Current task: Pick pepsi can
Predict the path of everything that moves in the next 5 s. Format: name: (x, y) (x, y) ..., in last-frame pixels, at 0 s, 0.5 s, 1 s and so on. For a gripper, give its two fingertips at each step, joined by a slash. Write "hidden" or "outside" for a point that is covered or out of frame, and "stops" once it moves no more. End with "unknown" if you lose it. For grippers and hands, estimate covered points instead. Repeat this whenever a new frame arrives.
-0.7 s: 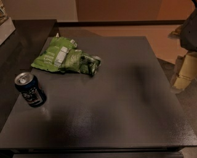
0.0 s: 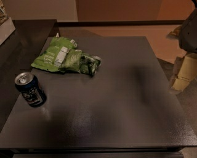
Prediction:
blue Pepsi can: (31, 90) (31, 90) (31, 90) (31, 90) (31, 90) (31, 90) (31, 90) (31, 90) (31, 90) (31, 89) (27, 85)
robot gripper: (174, 92)/(169, 37) (148, 100)/(143, 43) (122, 108)/(118, 50) (92, 116)/(92, 58) (61, 124)/(67, 64) (38, 131)/(48, 70) (21, 131)/(35, 75) (18, 122)/(33, 75) (19, 109)/(31, 79) (21, 98)/(30, 83) (18, 91)/(26, 77)

